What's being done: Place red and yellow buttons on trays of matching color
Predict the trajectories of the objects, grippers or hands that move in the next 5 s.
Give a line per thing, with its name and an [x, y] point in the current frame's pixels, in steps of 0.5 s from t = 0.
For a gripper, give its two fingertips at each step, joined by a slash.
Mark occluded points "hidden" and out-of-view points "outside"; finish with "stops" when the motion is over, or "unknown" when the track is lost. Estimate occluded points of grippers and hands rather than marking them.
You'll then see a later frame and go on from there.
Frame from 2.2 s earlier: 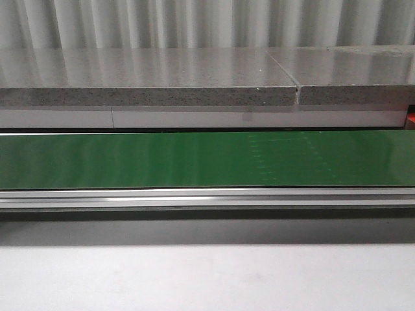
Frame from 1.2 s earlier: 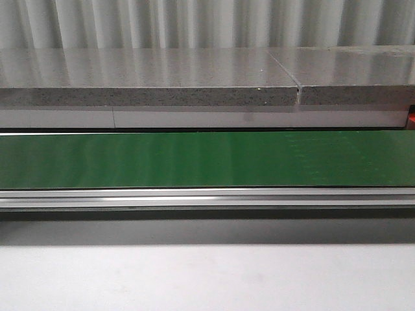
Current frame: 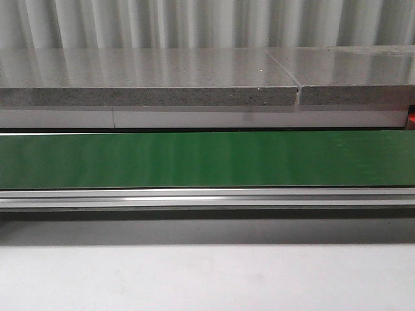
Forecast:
red push button: hidden hidden hidden hidden hidden [2, 148] [17, 142] [35, 138] [57, 138] [83, 137] [106, 137]

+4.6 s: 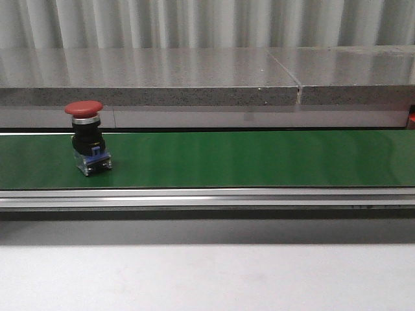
red push button: [89, 137] [111, 137] [137, 137] [161, 137] [184, 137] [206, 137] [229, 136] [254, 136] [278, 135] [295, 134] [313, 132]
yellow push button: hidden hidden hidden hidden hidden hidden [3, 141] [15, 136] [36, 135] [58, 135] [80, 135]
black robot gripper: outside outside outside outside outside outside outside outside [394, 30]/[414, 32] [357, 69]/[379, 72] [320, 108]/[344, 111]

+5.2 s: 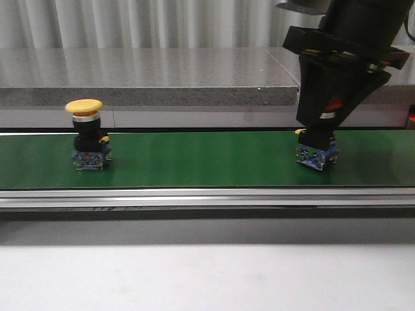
red push button: [320, 132] [370, 100] hidden hidden hidden hidden hidden hidden hidden hidden hidden
yellow push button: [89, 135] [112, 135] [136, 134] [159, 134] [182, 134] [204, 133] [227, 133] [252, 133] [276, 133] [301, 133] [326, 132]
black robot gripper: [305, 123]/[330, 127] [353, 93]/[378, 97] outside outside outside outside outside outside [409, 47]/[414, 51] [369, 80]/[383, 84] [330, 113]/[352, 117]

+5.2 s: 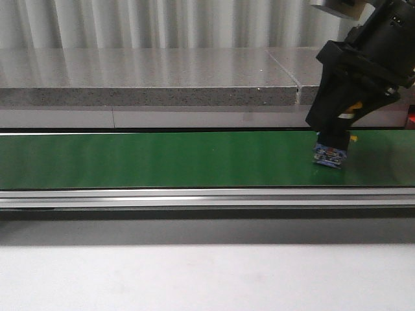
yellow push button: [336, 132] [385, 90] [414, 65] hidden hidden hidden hidden hidden hidden hidden hidden
black robot gripper: [314, 126]/[339, 130] [369, 75]/[386, 80] [403, 44]/[414, 50] outside outside outside outside outside outside outside outside

